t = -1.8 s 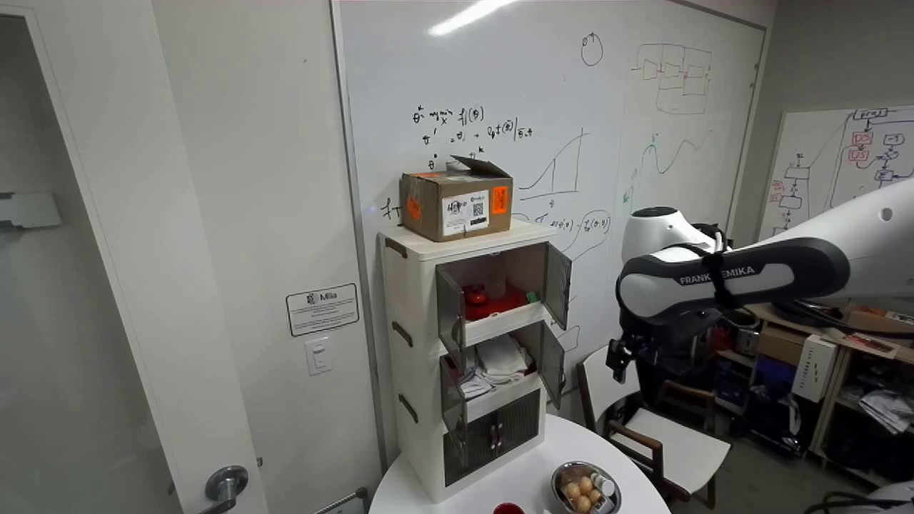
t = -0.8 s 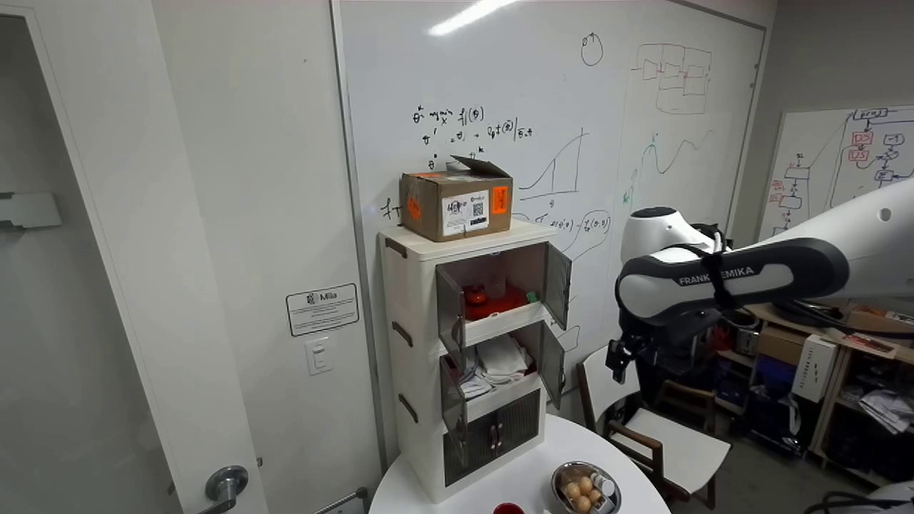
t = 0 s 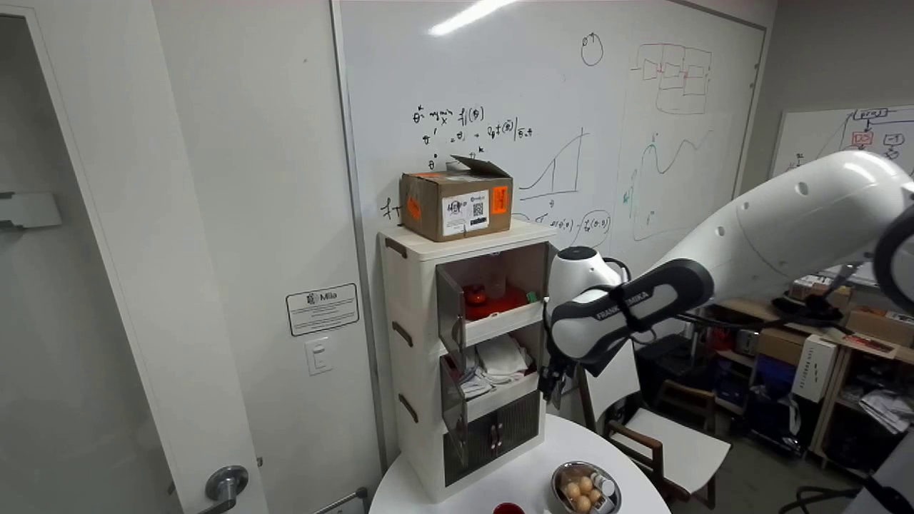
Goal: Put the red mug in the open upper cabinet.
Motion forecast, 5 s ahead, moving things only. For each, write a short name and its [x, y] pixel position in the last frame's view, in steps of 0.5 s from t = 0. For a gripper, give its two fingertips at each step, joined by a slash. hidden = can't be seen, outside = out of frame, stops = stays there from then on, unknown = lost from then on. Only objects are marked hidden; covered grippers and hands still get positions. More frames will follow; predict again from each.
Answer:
gripper: [568, 376]/[548, 398] [535, 395]/[517, 417] [518, 424]/[501, 448] [514, 447]/[489, 466] [529, 435]/[503, 448] [532, 437]/[507, 454] [539, 464]/[516, 485] [533, 470]/[510, 488] [533, 462]/[511, 478] [541, 477]/[519, 494] [542, 479]/[520, 496]

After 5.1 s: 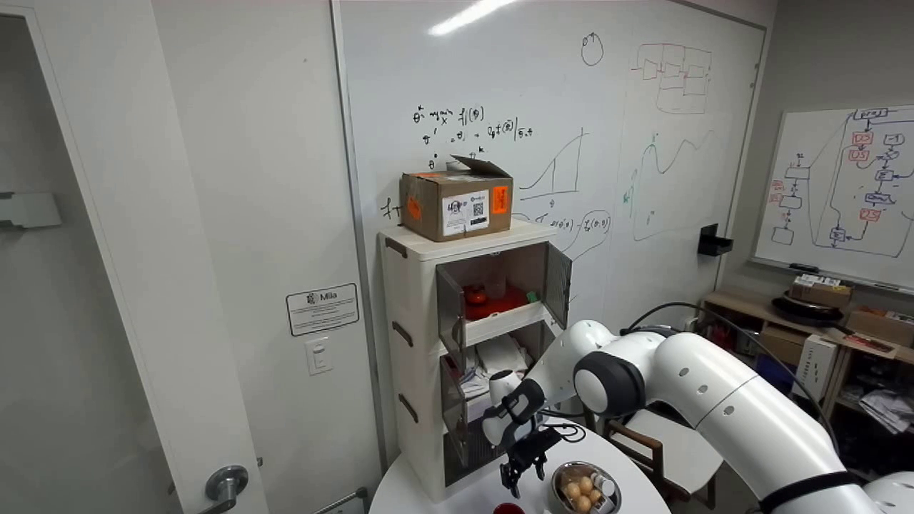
gripper: [542, 479]/[520, 496] [533, 487]/[509, 501] [535, 489]/[510, 499] [536, 492]/[511, 501] [536, 490]/[511, 499] [537, 491]/[512, 500] [540, 491]/[514, 500] [540, 502]/[515, 512] [536, 512]/outside outside outside

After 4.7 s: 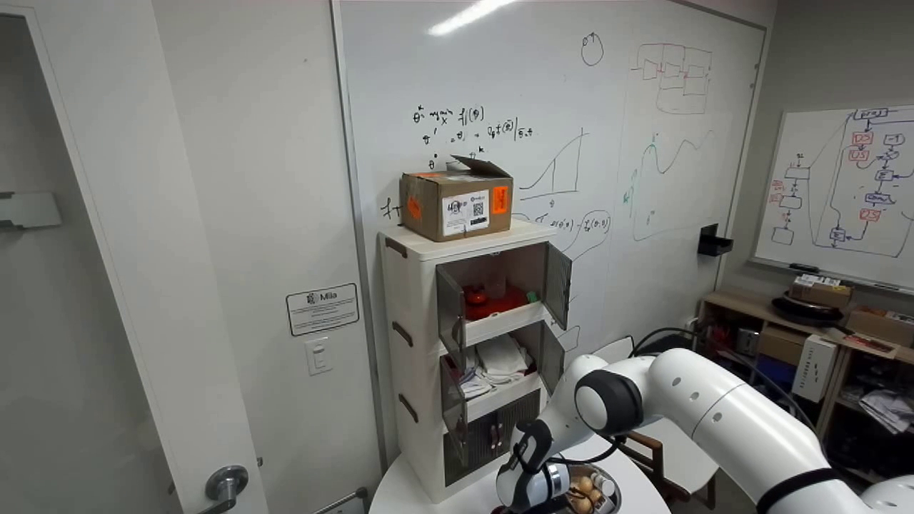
red mug: [506, 513] [506, 500] [507, 487] [507, 448] [508, 407] [509, 374] [505, 346] [492, 312] [482, 290] [474, 287] hidden
gripper: outside outside [523, 484]/[522, 484] [522, 443]/[520, 443] [527, 400]/[526, 400] [526, 374]/[525, 374] [523, 346]/[522, 346] [507, 319]/[506, 319] [492, 300]/[491, 299] [484, 300]/[483, 299] [469, 309]/[468, 308]

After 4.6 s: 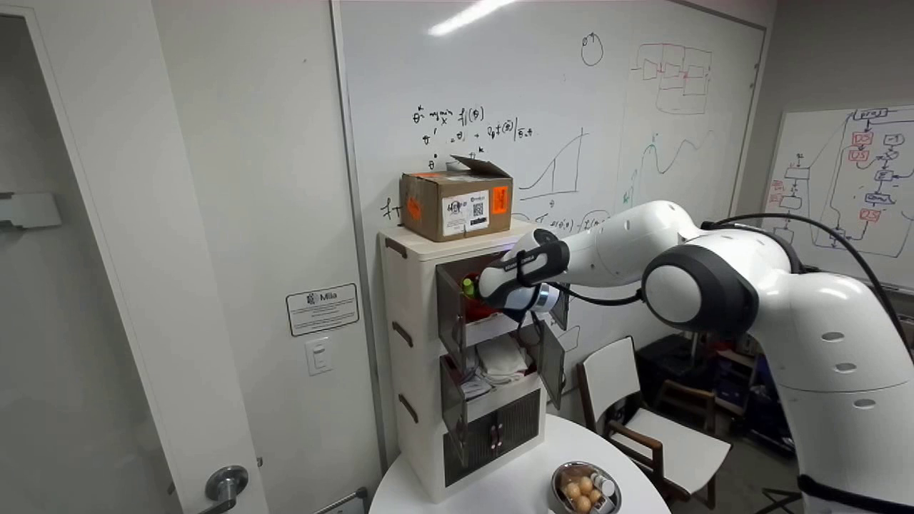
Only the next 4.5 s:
gripper: [481, 302]/[480, 301] [467, 311]/[466, 311] [466, 319]/[461, 316] [475, 316]/[456, 306] [479, 309]/[455, 295] [488, 302]/[462, 291] [518, 323]/[490, 324] [563, 340]/[538, 354] [578, 369]/[549, 378] [581, 370]/[548, 371]

